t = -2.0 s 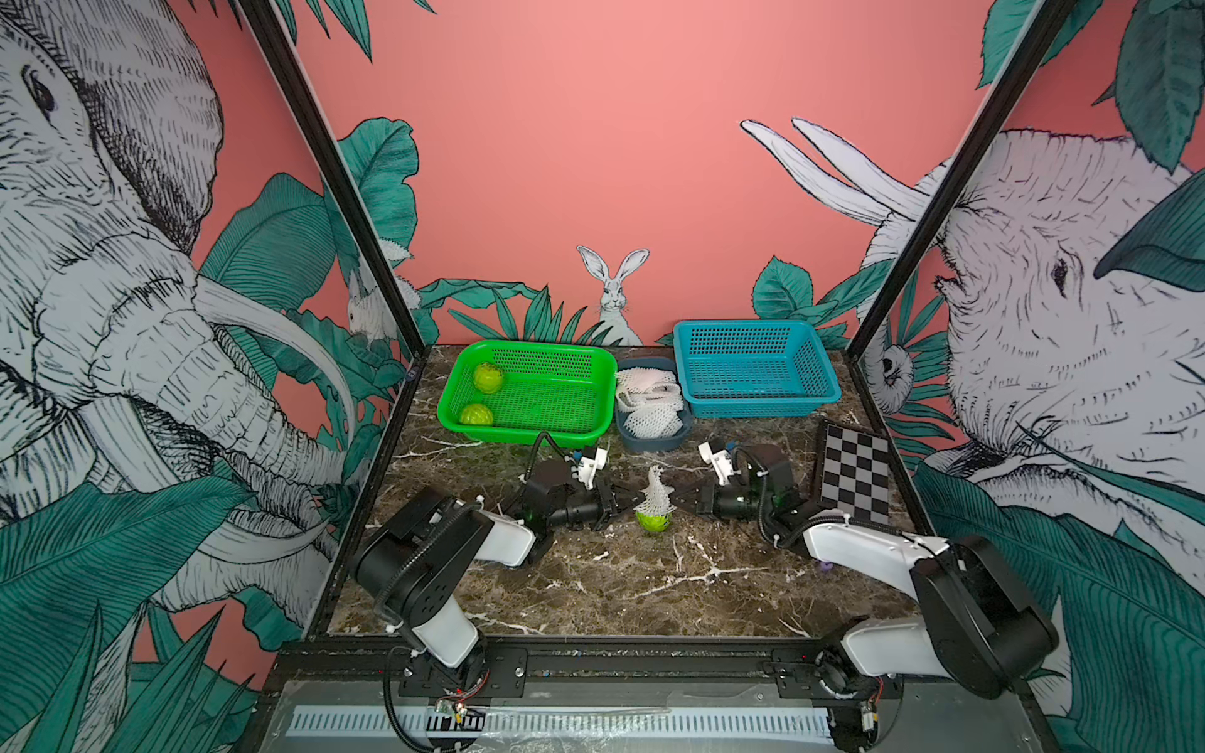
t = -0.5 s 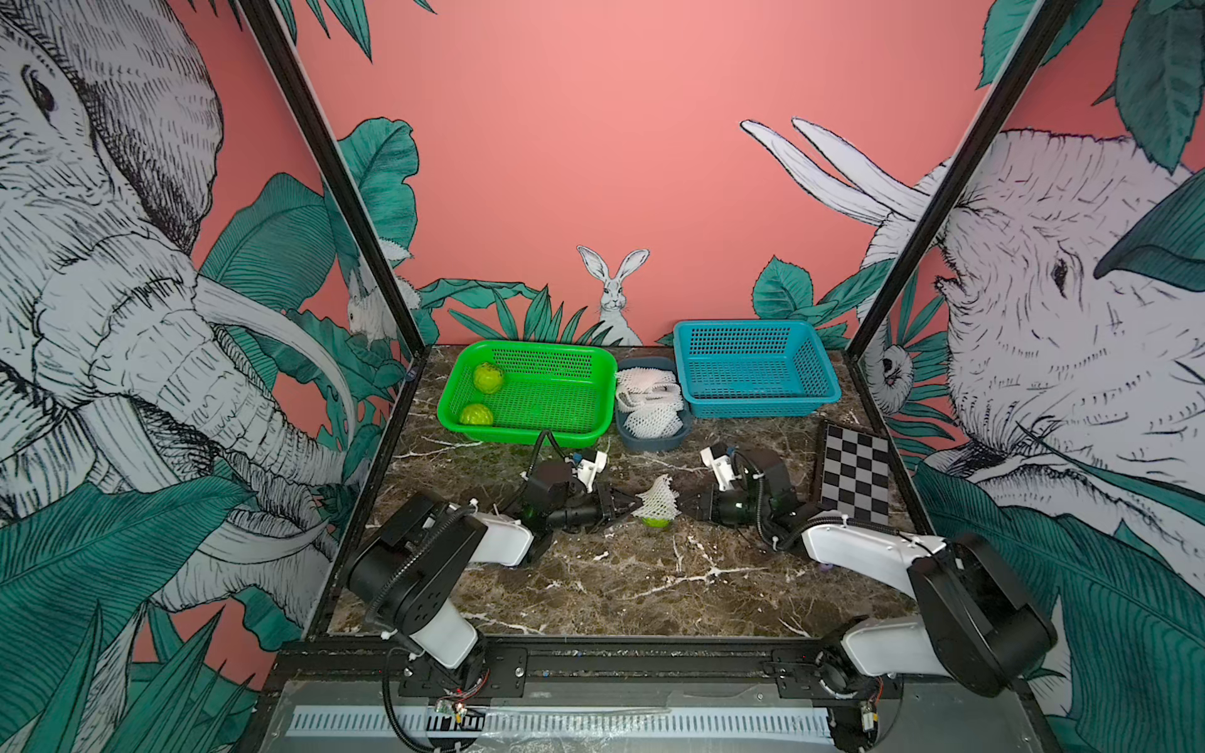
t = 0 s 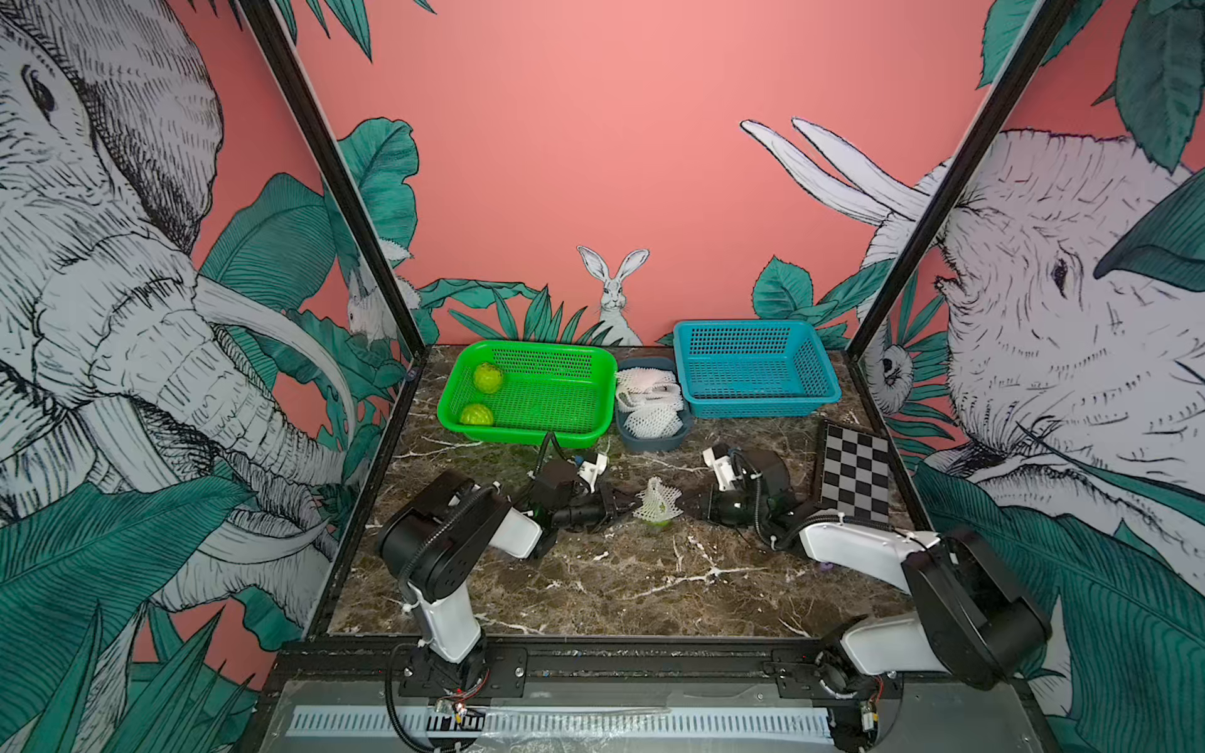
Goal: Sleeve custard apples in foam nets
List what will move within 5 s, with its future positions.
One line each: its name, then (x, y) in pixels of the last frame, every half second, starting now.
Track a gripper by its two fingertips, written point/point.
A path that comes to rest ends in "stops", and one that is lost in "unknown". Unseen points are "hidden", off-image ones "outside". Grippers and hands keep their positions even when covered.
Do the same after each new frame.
right gripper: (678, 503)/(678, 508) (682, 503)/(682, 508) (685, 504)/(685, 509) (686, 505)/(686, 510) (684, 505)/(684, 510) (680, 505)/(680, 510) (670, 505)/(670, 512) (672, 501)/(672, 512) (681, 492)/(682, 511) (672, 488)/(680, 514) (656, 490)/(666, 517)

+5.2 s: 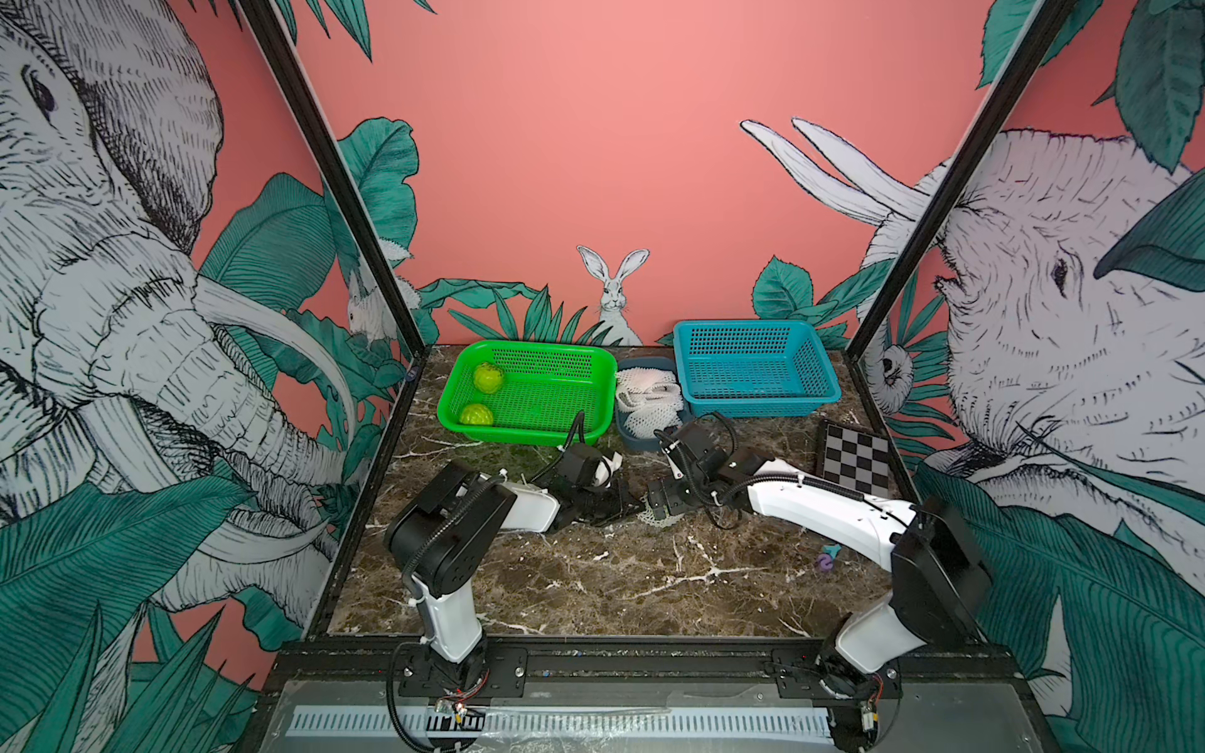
green custard apple: (663, 503) hidden hidden hidden hidden hidden (665, 491) (664, 467) (663, 439) (664, 415) (665, 405)
white foam net: (659, 508) (661, 508) (661, 507) (661, 505) (661, 503) (661, 503) (659, 495) (661, 469) (661, 439) (662, 417) (663, 407)
left gripper: (646, 506)/(646, 512) (646, 506)/(646, 512) (646, 506)/(646, 512) (644, 505)/(644, 511) (644, 501)/(644, 507) (642, 499)/(642, 505) (638, 491)/(636, 499) (618, 471)/(618, 487) (610, 449)/(603, 467) (618, 425)/(609, 447) (635, 417)/(629, 437)
right gripper: (650, 491)/(661, 518) (648, 494)/(659, 521) (646, 494)/(657, 520) (644, 492)/(656, 517) (644, 490)/(655, 514) (644, 489)/(655, 514) (651, 478)/(657, 503) (656, 460)/(658, 476) (658, 433)/(664, 445) (662, 412)/(667, 422) (663, 404)/(668, 413)

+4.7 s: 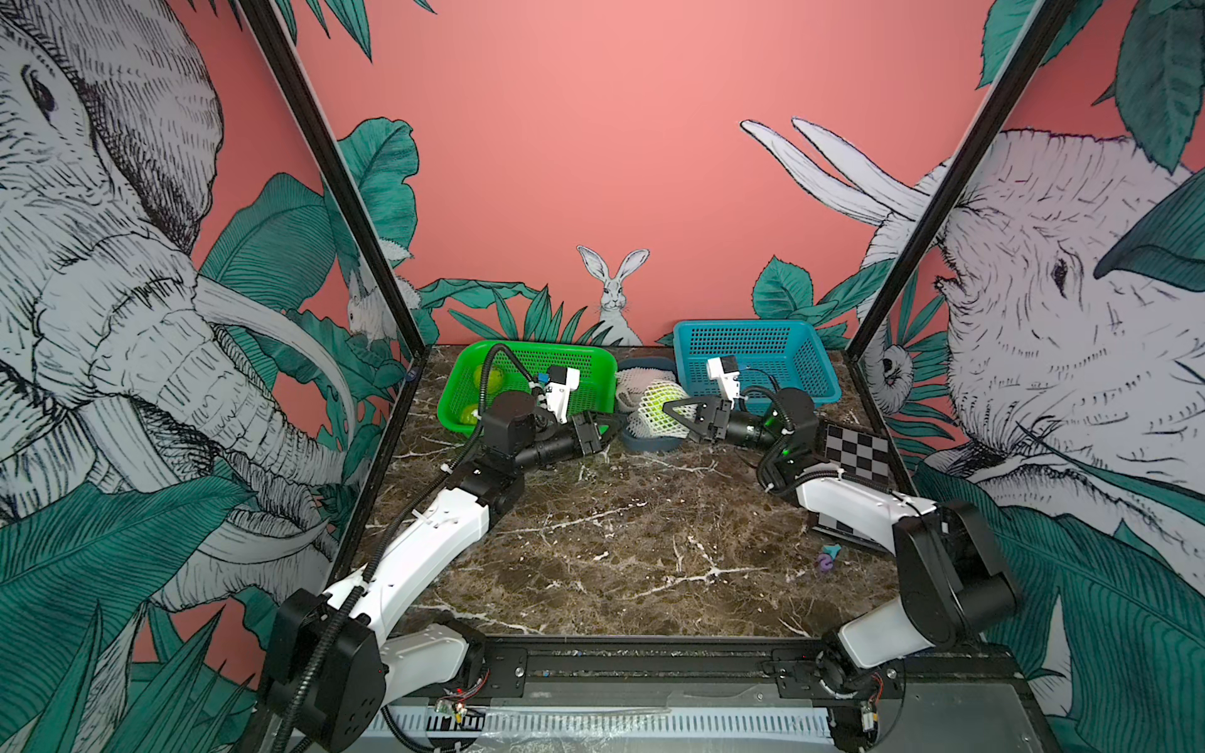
left gripper: (623, 416)/(614, 439) (642, 418)/(638, 437) (646, 424)/(644, 429) (646, 421)/(644, 427) (645, 419)/(643, 425) (642, 417)/(640, 425) (636, 419)/(633, 433) (637, 421)/(635, 435) (641, 418)/(638, 431) (651, 424)/(650, 429) (651, 424)/(650, 429)

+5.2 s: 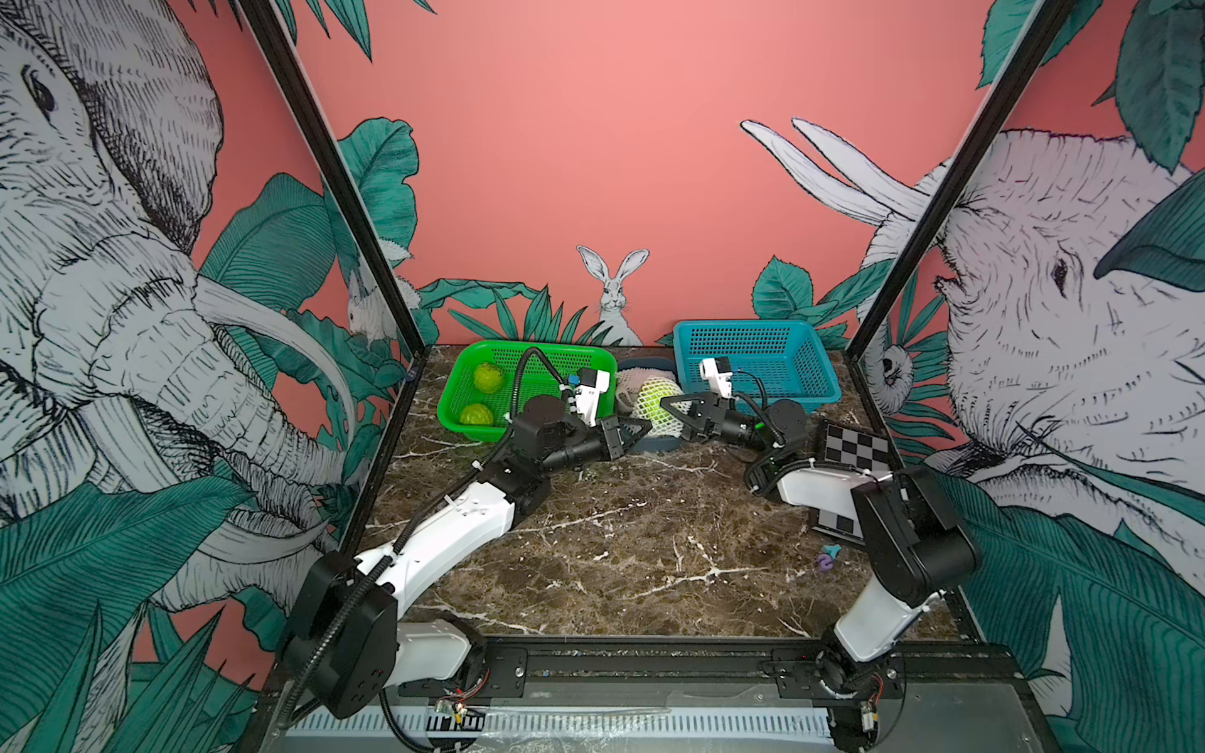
left gripper: (651, 424)/(650, 429) (640, 423)/(638, 428) (633, 422)/(631, 428) (637, 424)/(635, 432) (626, 418)/(623, 428) (632, 417)/(630, 424) (631, 417)/(629, 423) (625, 420)/(623, 426) (619, 422)/(618, 430) (618, 416)/(615, 434) (597, 412)/(591, 439)

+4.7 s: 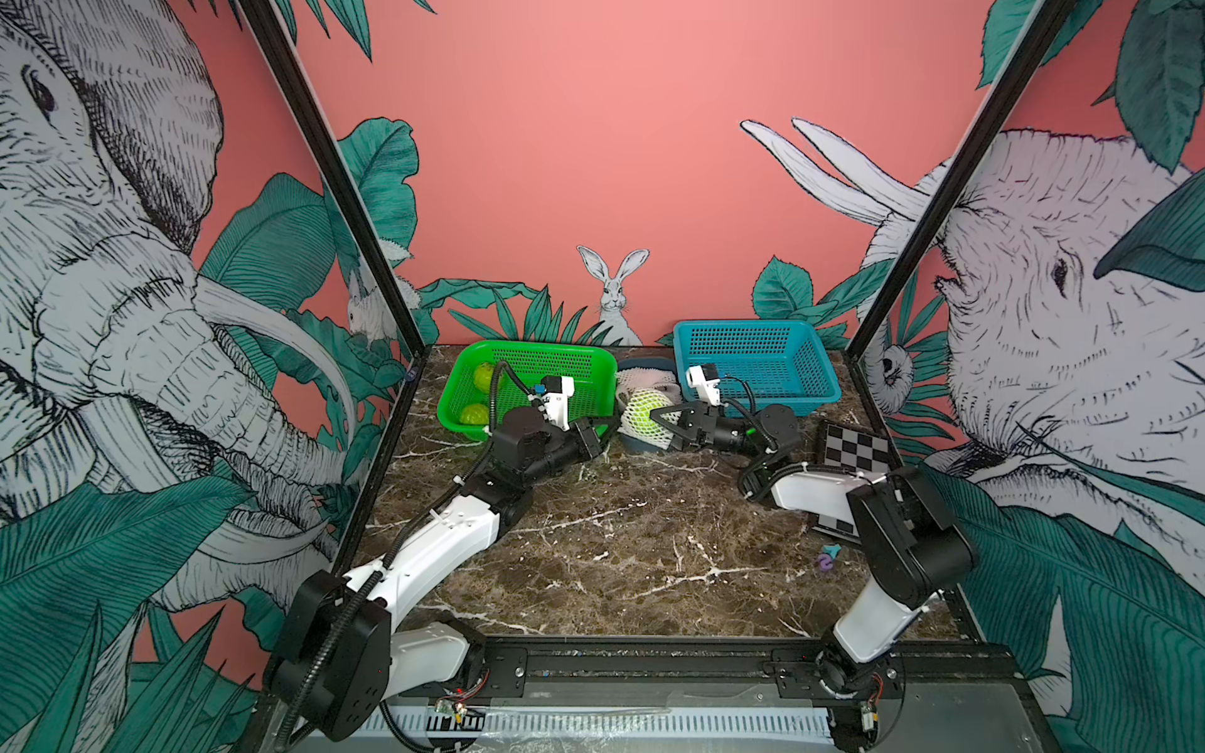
green custard apple: (650, 412) (657, 382) (724, 329) (731, 348) (711, 359) (708, 372) (704, 382) stops
white foam net: (646, 416) (655, 384) (724, 331) (729, 348) (708, 359) (706, 370) (704, 380) stops
left gripper: (618, 414)/(614, 435) (587, 410)/(580, 441) (589, 428)/(575, 460) (592, 435)/(577, 467) (595, 437)/(580, 469) (597, 437)/(580, 469) (597, 437)/(582, 469) (599, 427)/(584, 458) (574, 393)/(569, 425) (522, 363)/(532, 390) (511, 372)/(517, 393)
right gripper: (650, 412)/(655, 422) (657, 380)/(663, 390) (721, 322)/(726, 337) (722, 340)/(729, 354) (701, 352)/(710, 365) (695, 364)/(708, 376) (690, 374)/(717, 384) (699, 364)/(718, 378) (703, 368)/(706, 389) (675, 422)/(684, 443) (657, 461)/(674, 482)

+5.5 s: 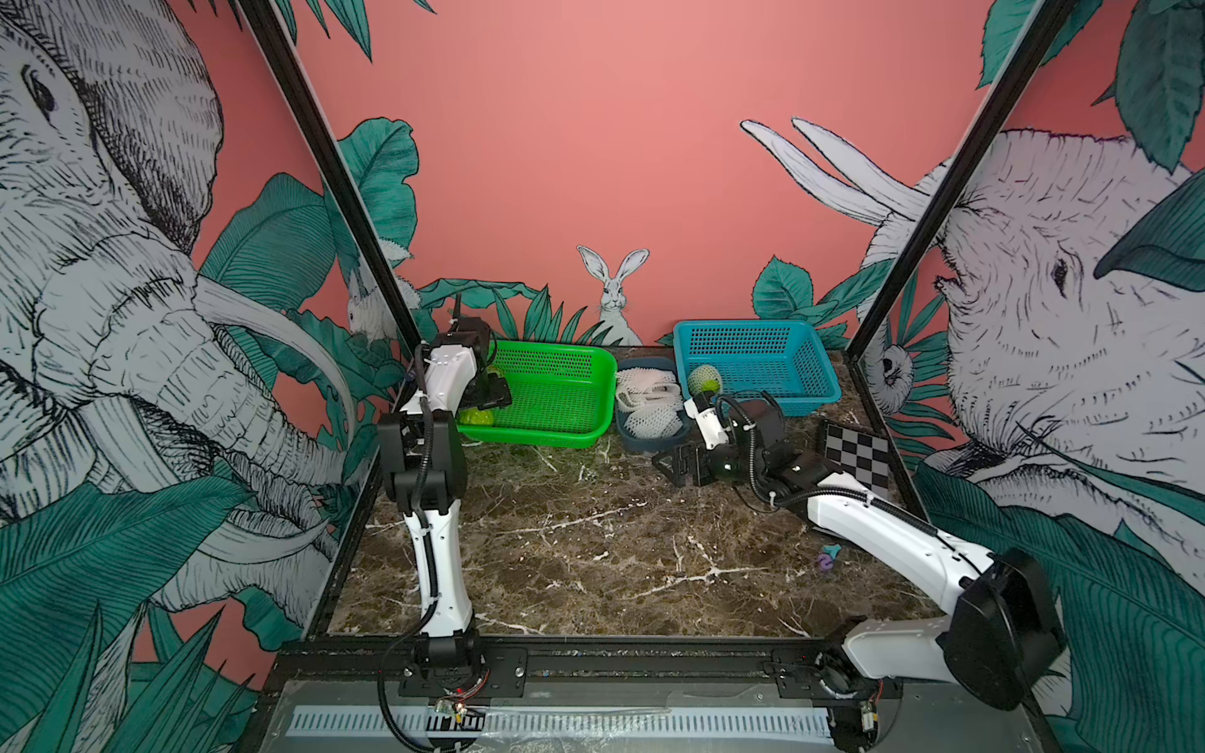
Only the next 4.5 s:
green custard apple: (476, 418) (484, 416) (487, 412) (496, 381) (522, 377) (554, 402) (584, 451) (608, 488) (616, 508) (619, 515)
left gripper: (501, 386)/(505, 407) (499, 397)/(495, 418) (500, 396)/(497, 416) (507, 365)/(497, 388) (533, 360)/(520, 384) (566, 385)/(551, 409) (601, 438)/(577, 453) (625, 478)/(604, 490) (634, 508)/(614, 512) (645, 526)/(613, 517)
right gripper: (651, 461)/(672, 482) (651, 461)/(672, 482) (650, 461)/(671, 482) (650, 461)/(670, 482) (651, 460)/(671, 481) (655, 460)/(674, 482) (666, 463)/(684, 486) (682, 462)/(694, 487) (704, 458)/(712, 484) (711, 454)/(719, 481)

